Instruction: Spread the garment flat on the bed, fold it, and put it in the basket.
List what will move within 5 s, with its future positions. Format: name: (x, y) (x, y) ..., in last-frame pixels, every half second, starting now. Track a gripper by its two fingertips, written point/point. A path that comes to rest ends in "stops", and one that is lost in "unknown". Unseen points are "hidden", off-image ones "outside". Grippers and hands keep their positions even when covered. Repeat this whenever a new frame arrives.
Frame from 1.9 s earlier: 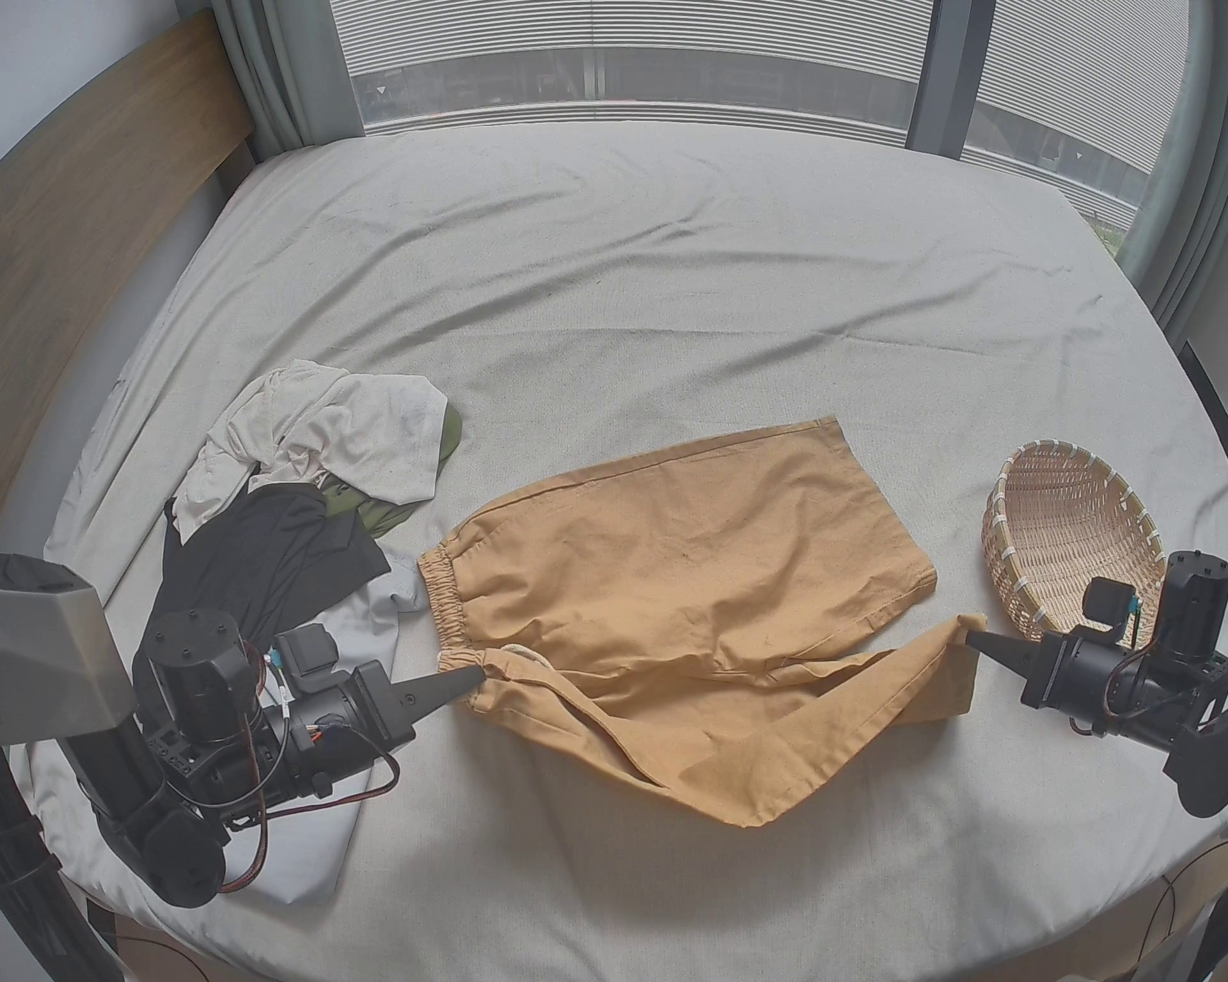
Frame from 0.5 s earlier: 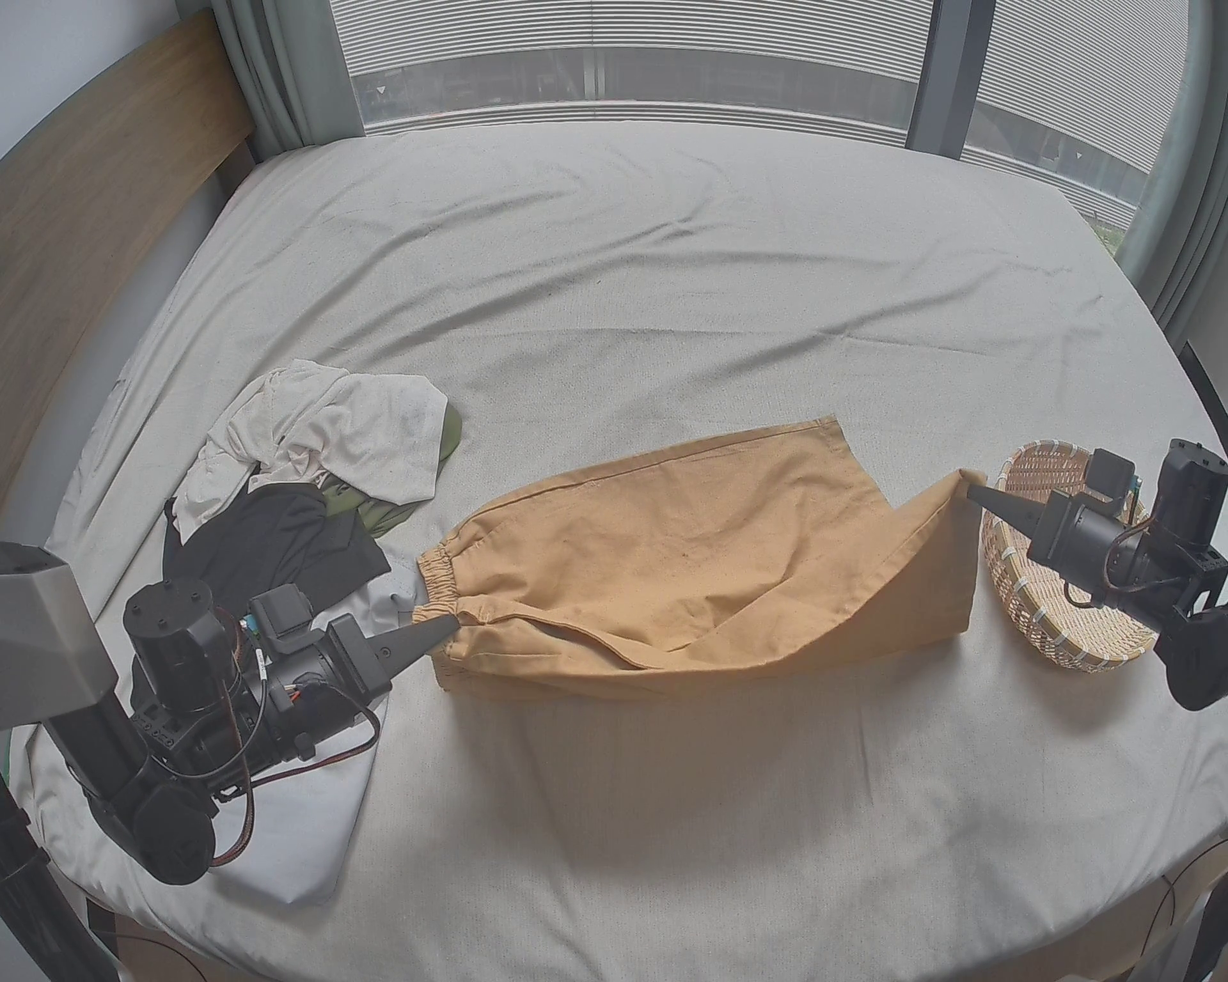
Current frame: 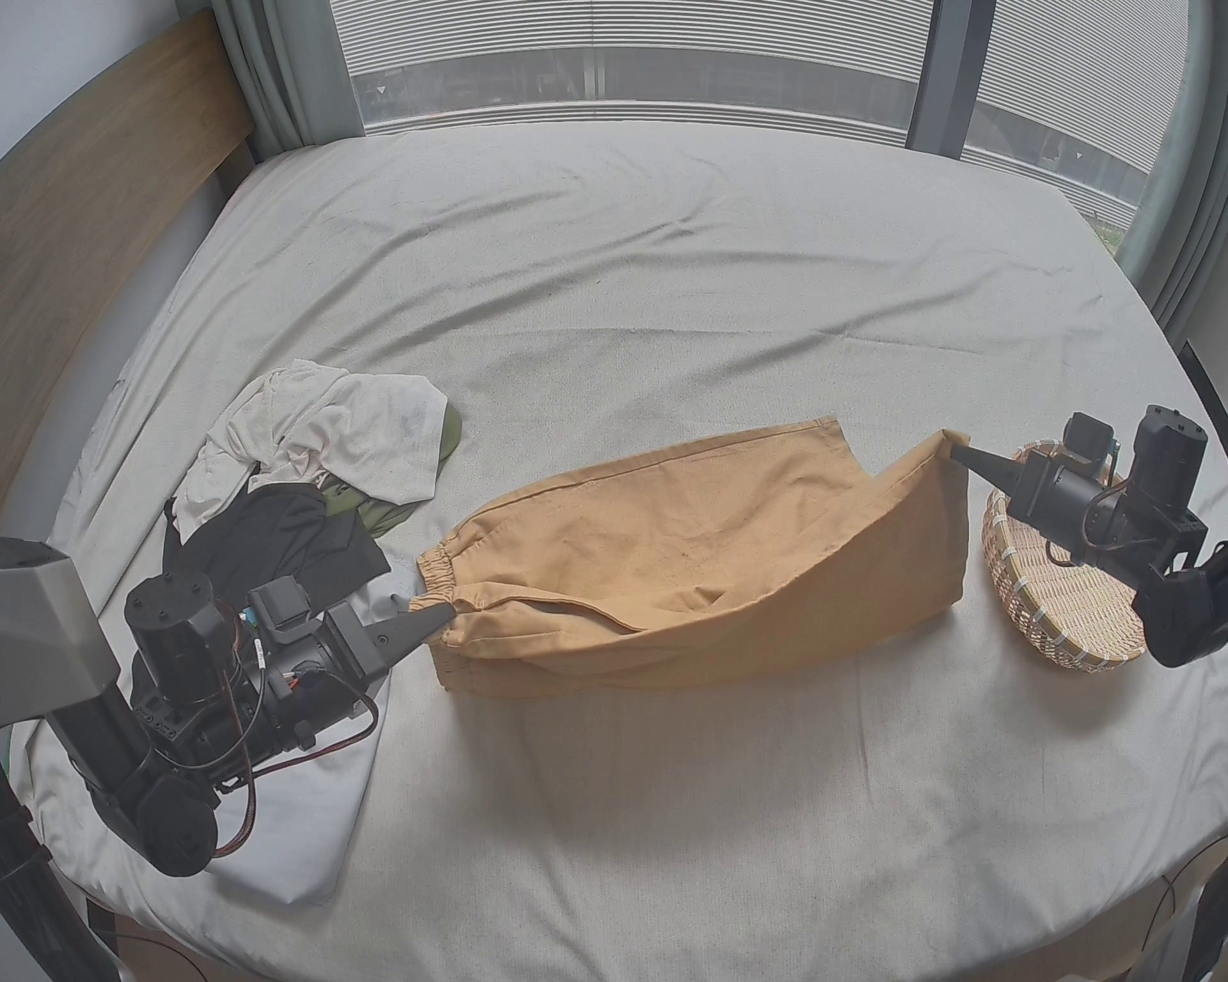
tan shorts: (706, 566) (704, 560) (700, 554) (696, 550) (692, 548) (688, 544) (682, 545) (675, 556) stops
robot's left gripper: (446, 613)/(448, 609) (438, 598)/(441, 594) (424, 584)/(426, 579) (422, 575)/(425, 571) (415, 568)/(418, 563) (414, 567)/(416, 562) (396, 579)/(422, 527) (384, 566)/(413, 506) (401, 588)/(432, 531) (405, 612)/(451, 574) (410, 620)/(458, 584)
robot's right gripper: (954, 444)/(956, 445) (924, 420)/(926, 421) (908, 396)/(910, 397) (895, 395)/(897, 396) (880, 391)/(882, 392) (878, 388)/(880, 390) (866, 374)/(889, 385) (849, 386)/(893, 407) (876, 444)/(916, 474) (901, 491)/(938, 520) (888, 541)/(926, 573)

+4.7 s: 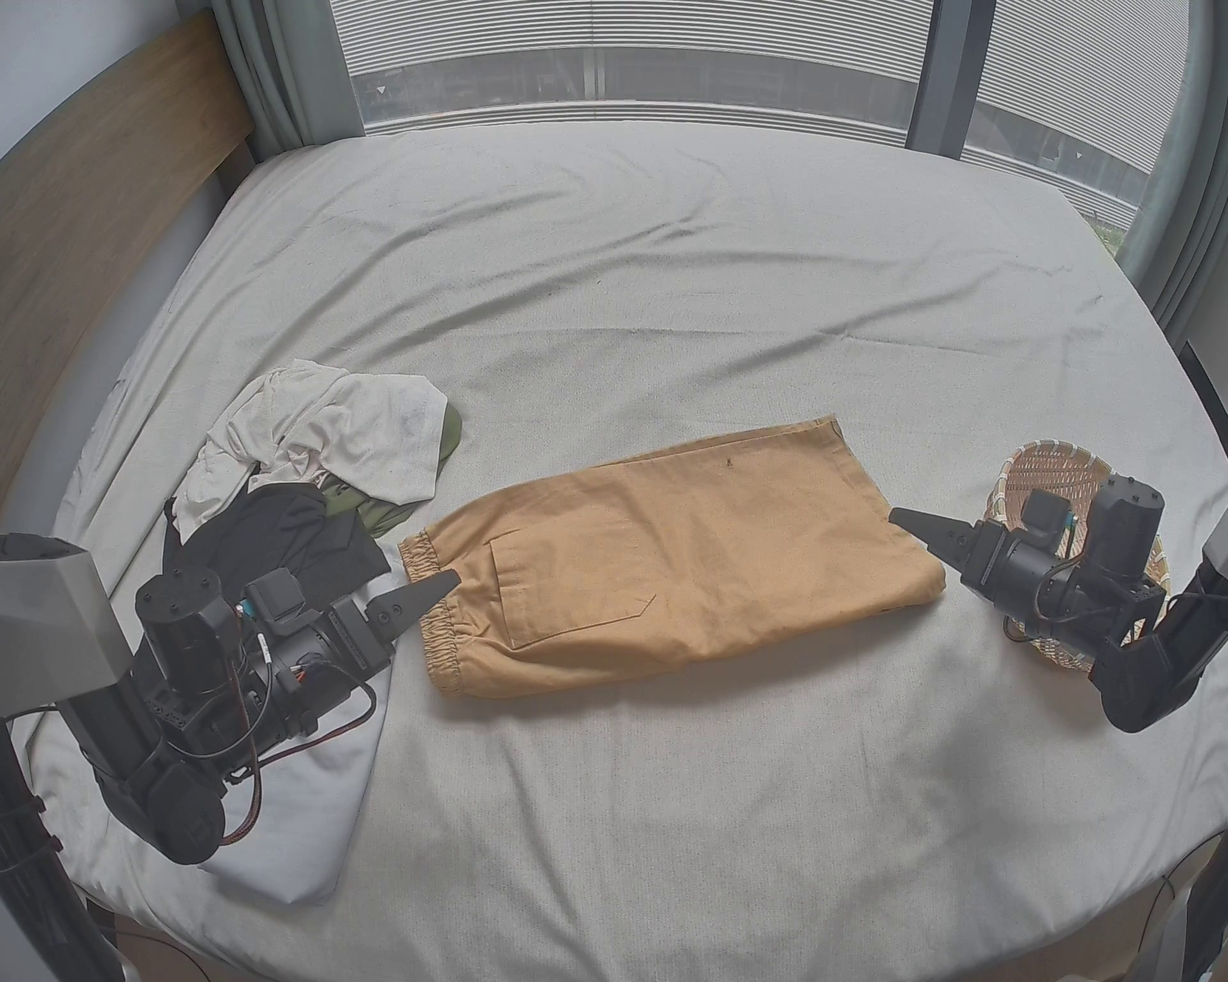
tan shorts: (673, 558) (673, 558) (673, 558) (673, 558) (673, 558) (673, 558) (673, 558) (678, 581) (710, 636) (725, 658) (733, 667)
robot's left gripper: (407, 616)/(454, 579) (412, 624)/(460, 588) (413, 627)/(461, 592) (413, 627)/(461, 591) (414, 628)/(462, 593) (414, 628)/(462, 592) (415, 627)/(461, 589) (414, 629)/(460, 590) (417, 635)/(463, 597) (435, 671)/(488, 641) (442, 679)/(496, 650)
robot's right gripper: (896, 514)/(933, 544) (884, 568)/(924, 601) (876, 575)/(916, 614) (861, 564)/(896, 604) (838, 552)/(869, 589) (826, 563)/(859, 600) (842, 587)/(844, 589) (845, 623)/(847, 625) (897, 708)/(900, 708) (924, 724)/(927, 725) (915, 708)/(970, 722)

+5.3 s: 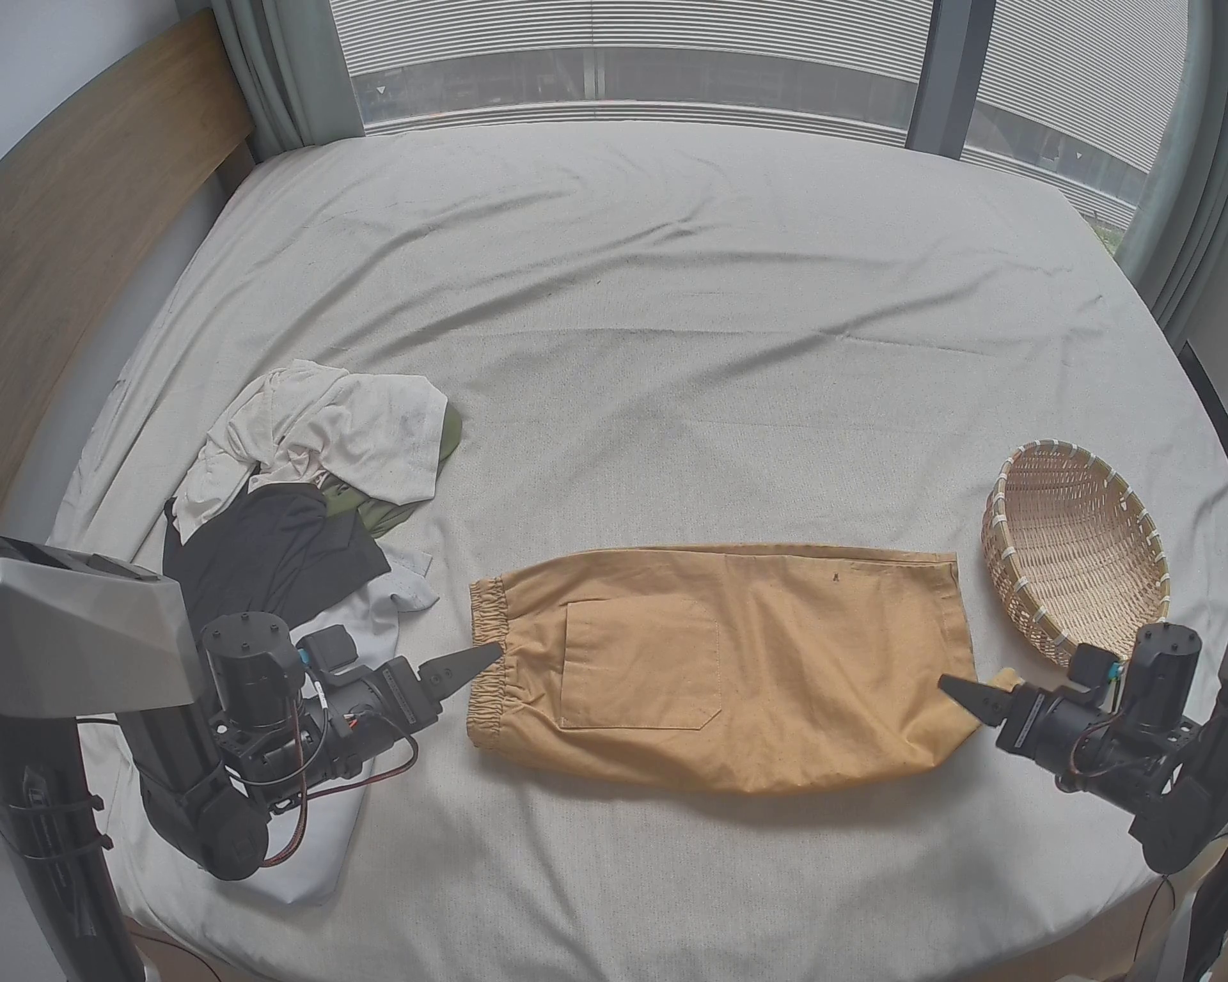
tan shorts: (733, 667) (735, 669) (735, 669) (735, 669) (735, 669) (735, 669) (732, 671) (706, 678) (665, 682) (633, 680) (621, 677)
robot's left gripper: (444, 678)/(497, 649) (452, 687)/(507, 659) (464, 712)/(521, 686) (485, 716)/(544, 694) (512, 709)/(568, 683) (517, 699)/(572, 674) (525, 678)/(535, 673) (484, 686)/(494, 682) (433, 678)/(443, 674) (385, 643)/(395, 638) (419, 639)/(428, 635)
robot's right gripper: (955, 667)/(1005, 687) (1021, 540)/(1060, 566) (949, 490)/(975, 498) (949, 482)/(976, 491) (947, 483)/(973, 491) (943, 490)/(970, 498) (933, 507)/(961, 513) (921, 525)/(952, 527) (915, 532)/(946, 534) stops

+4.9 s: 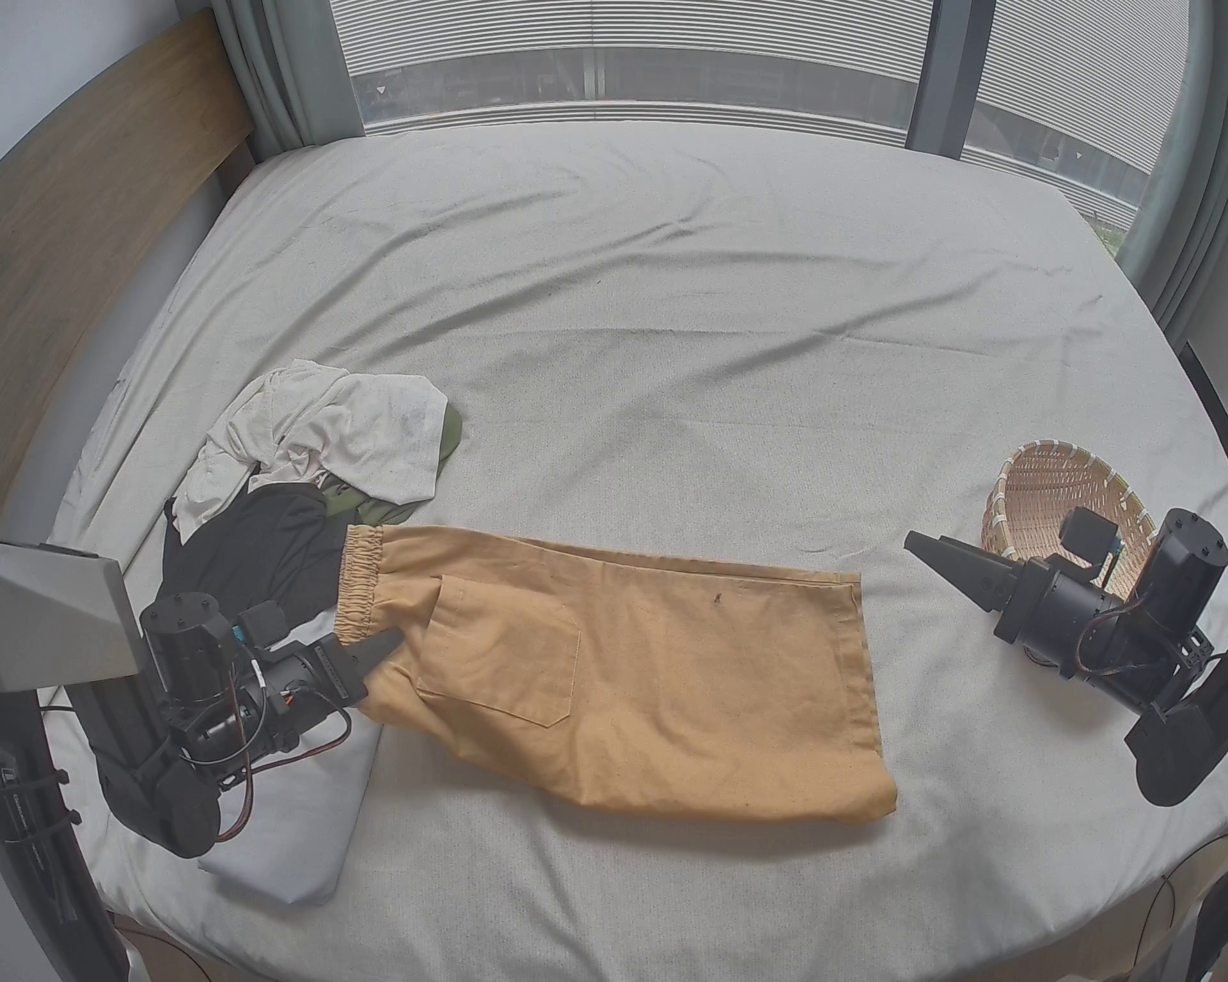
tan shorts: (614, 677) (647, 675) (680, 674) (712, 676) (735, 678) (749, 680) (751, 685) (754, 690) (762, 702) stops
robot's left gripper: (397, 639)/(407, 635) (482, 634)/(492, 630) (559, 634)/(570, 632) (653, 638)/(665, 637) (712, 653)/(725, 653) (781, 654)/(796, 654) (813, 674)/(828, 675) (789, 677)/(853, 680) (754, 665)/(840, 665) (606, 583)/(686, 571) (433, 542)/(499, 551)
robot's right gripper: (913, 533)/(945, 536) (914, 533)/(945, 536) (912, 533)/(944, 536) (914, 526)/(944, 527) (914, 523)/(944, 524) (911, 523)/(941, 524) (911, 522)/(941, 523) (910, 523)/(940, 523) (908, 525)/(937, 524) (894, 539)/(925, 536) (893, 595)/(931, 584)

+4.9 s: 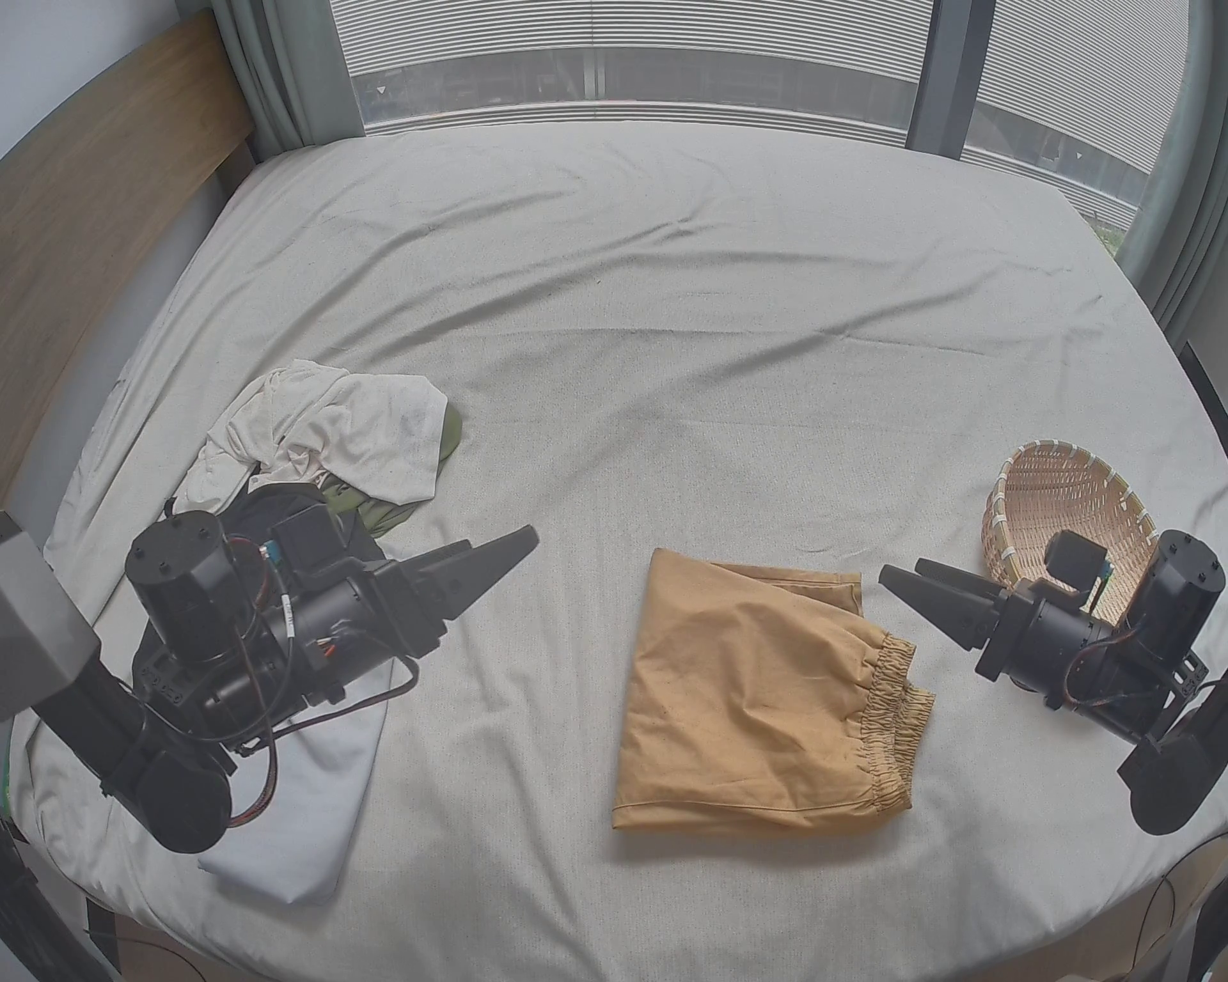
tan shorts: (762, 702) (762, 702) (762, 702) (762, 702) (762, 702) (761, 702) (759, 701) (758, 700) (756, 698) (756, 676) (756, 654)
robot's left gripper: (457, 543)/(521, 542) (417, 575)/(483, 589) (432, 592)/(498, 607) (444, 605)/(510, 622) (443, 604)/(510, 622) (446, 604)/(513, 622) (448, 606)/(515, 626) (451, 609)/(519, 629) (453, 612)/(521, 632) (459, 620)/(528, 642) (460, 620)/(530, 645)
robot's right gripper: (890, 573)/(925, 564) (907, 696)/(955, 672) (900, 765)/(952, 749) (875, 798)/(929, 786) (844, 803)/(898, 795) (815, 789)/(868, 781) (794, 786)/(847, 773) (818, 778)/(827, 776) (810, 768)/(819, 764) (814, 723)/(822, 715) (808, 688)/(815, 677)

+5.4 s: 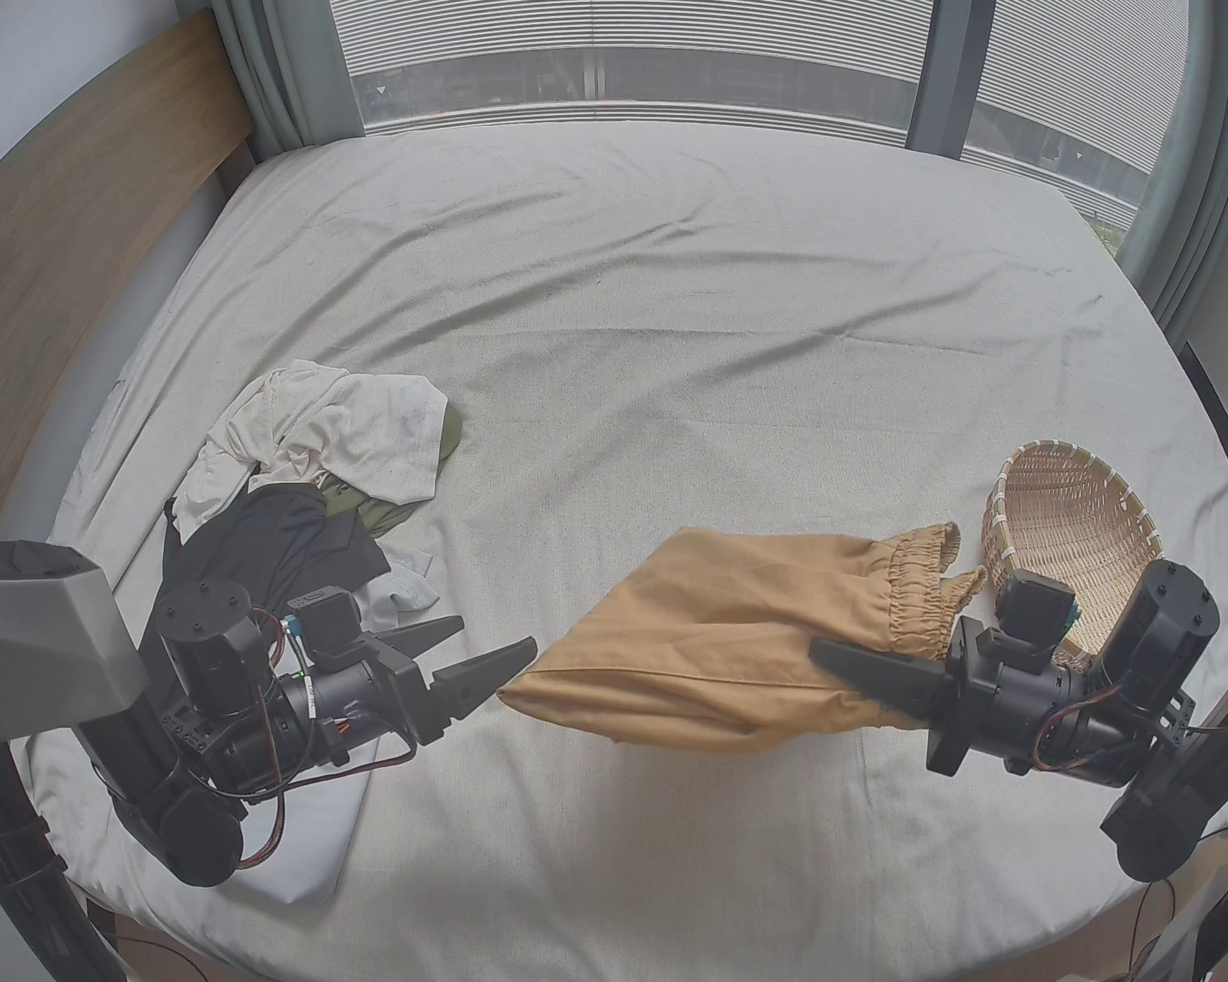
tan shorts: (756, 637) (830, 562) (904, 488) (988, 439) (1054, 446) (1076, 458) (1068, 504) (1063, 544) stops
robot's left gripper: (460, 620)/(530, 646) (460, 621)/(530, 647) (461, 622)/(531, 648) (461, 623)/(531, 649) (463, 624)/(533, 651) (464, 625)/(535, 652) (464, 624)/(535, 651) (464, 623)/(534, 649) (458, 608)/(529, 635) (360, 530)/(421, 557) (267, 601)/(310, 654)
robot's right gripper: (821, 630)/(827, 620) (874, 528)/(881, 521) (962, 445)/(970, 442) (1042, 413)/(1052, 410) (1097, 433)/(1107, 431) (1110, 443)/(1121, 441) (1087, 451)/(1142, 440) (1071, 438)/(1126, 421) (999, 495)/(1053, 453) (985, 557)/(1035, 491) (1054, 678)/(1098, 594)

